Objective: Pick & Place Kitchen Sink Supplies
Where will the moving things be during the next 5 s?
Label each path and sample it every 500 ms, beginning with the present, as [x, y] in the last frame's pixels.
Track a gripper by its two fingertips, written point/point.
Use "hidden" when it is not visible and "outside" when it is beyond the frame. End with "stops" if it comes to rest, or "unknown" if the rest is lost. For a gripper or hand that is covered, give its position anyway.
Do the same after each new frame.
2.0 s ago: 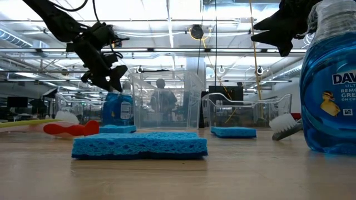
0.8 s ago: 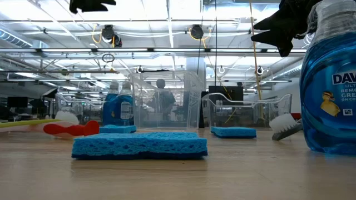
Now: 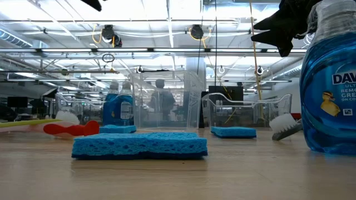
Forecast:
blue dish soap bottle: hidden hidden hidden hidden hidden hidden hidden hidden hidden [69, 10] [101, 7]
robot's left gripper: [102, 12]/[106, 0] outside outside outside outside outside outside outside outside outside outside

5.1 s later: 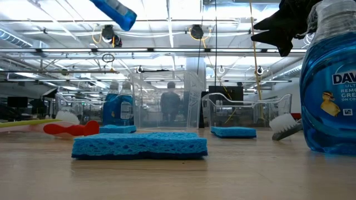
blue dish soap bottle: [109, 7] [98, 36] [91, 54] [90, 69] [95, 83] [99, 96] [100, 97] [101, 101] [102, 107] stops
robot's left gripper: outside [88, 18]/[95, 15] [83, 31]/[91, 31] [92, 54]/[99, 55] [98, 70]/[104, 70] [101, 79]/[107, 79] [102, 79]/[108, 79] [104, 85]/[110, 84] [103, 90]/[109, 89] [101, 88]/[113, 87] [99, 56]/[110, 53]

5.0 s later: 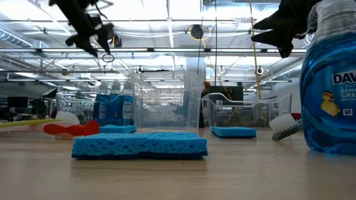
robot's left gripper: [99, 56]/[110, 53] [110, 20]/[115, 6] [104, 28]/[107, 17] [114, 30]/[116, 23] [107, 23]/[109, 14] [105, 26]/[108, 15] [104, 28]/[106, 17] [103, 30]/[105, 20] stops
robot's right gripper: [253, 31]/[252, 41] [253, 31]/[252, 41] outside outside outside outside outside/[316, 17] outside/[317, 4] outside outside outside/[318, 5]

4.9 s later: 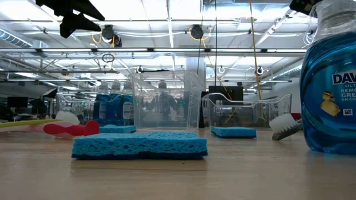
blue Dawn dish soap bottle: [337, 79] [337, 79] [337, 79] [337, 79] [337, 79] [335, 78] [334, 77] [291, 49] [225, 21] [195, 26] [181, 31]
robot's left gripper: [103, 30]/[105, 20] [103, 30]/[105, 20] [103, 30]/[105, 20] [103, 30]/[105, 20] [103, 30]/[104, 21] [102, 32]/[104, 22] [102, 32]/[104, 22] [105, 25]/[105, 14] [118, 8]/outside outside [162, 4]/outside
robot's right gripper: outside/[319, 9] outside outside/[296, 30] [347, 5]/[309, 49] [339, 27]/[304, 62] [330, 32]/[308, 55] [324, 37]/[311, 51] [279, 5]/[273, 20] outside outside/[206, 9] outside/[189, 8]

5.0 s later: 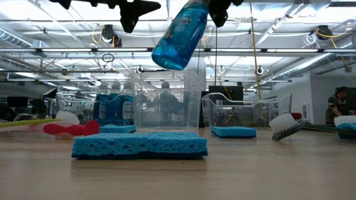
blue Dawn dish soap bottle: [182, 31] [174, 28] [168, 28] [163, 27] [160, 26] [158, 26] [156, 24] [137, 63] [103, 51] [90, 53] [95, 67]
robot's left gripper: [162, 4]/outside [162, 2]/outside [166, 15]/outside [165, 17]/outside [169, 21]/outside [177, 15]/outside [175, 11]/outside [160, 52]/[162, 39] [114, 40]/[120, 36] [94, 41]/[102, 41] [103, 57]/[110, 56]
robot's right gripper: outside/[190, 8] outside/[177, 2] outside/[169, 2] outside/[163, 6] outside/[162, 1] outside/[162, 3] outside/[162, 5] outside/[172, 4] outside/[204, 0] outside outside

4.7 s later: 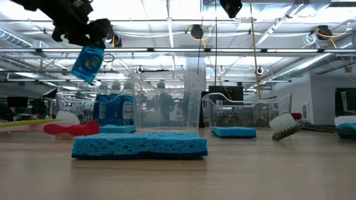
blue Dawn dish soap bottle: [90, 59] [98, 72] [102, 83] [103, 92] [104, 98] [104, 103] stops
robot's left gripper: [97, 47]/[105, 46] [106, 62]/[112, 59] [105, 69]/[112, 66] [109, 74]/[115, 72] [111, 81]/[118, 80] [110, 82]/[119, 80] [112, 74]/[120, 72] [116, 42]/[122, 37] [122, 15]/[126, 10] [117, 12]/[119, 7] [102, 34]/[105, 29]
robot's right gripper: outside outside outside/[206, 5] outside/[206, 5] outside/[206, 6] outside/[206, 6] outside/[206, 6] outside/[206, 6] outside/[231, 8] [273, 3]/[264, 20] [282, 26]/[274, 43]

